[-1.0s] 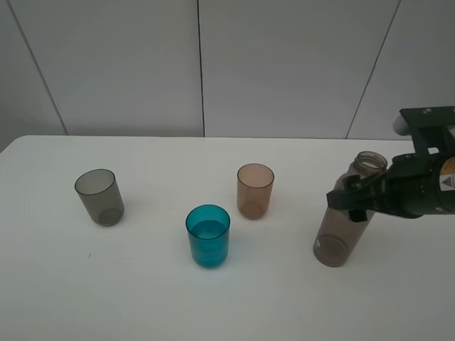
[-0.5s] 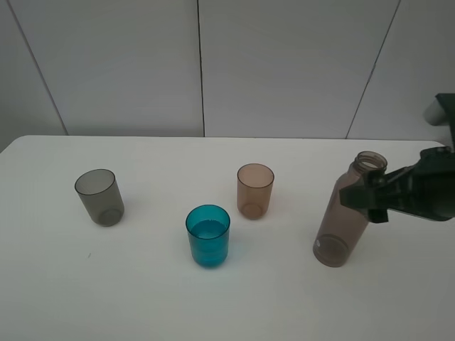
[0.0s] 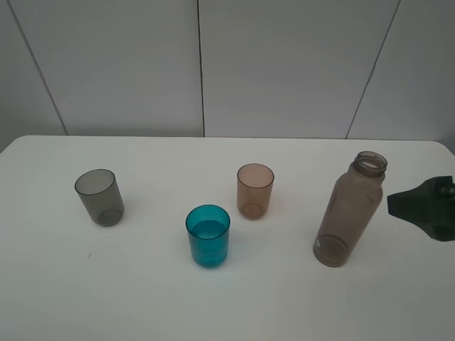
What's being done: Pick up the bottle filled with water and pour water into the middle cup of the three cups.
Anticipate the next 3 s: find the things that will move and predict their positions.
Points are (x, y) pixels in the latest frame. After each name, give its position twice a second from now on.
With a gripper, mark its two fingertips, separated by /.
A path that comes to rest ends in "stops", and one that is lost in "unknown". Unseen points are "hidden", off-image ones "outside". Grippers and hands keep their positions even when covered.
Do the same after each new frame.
black robot gripper: (388, 206)/(393, 197) (433, 217)/(436, 206) outside outside outside outside outside

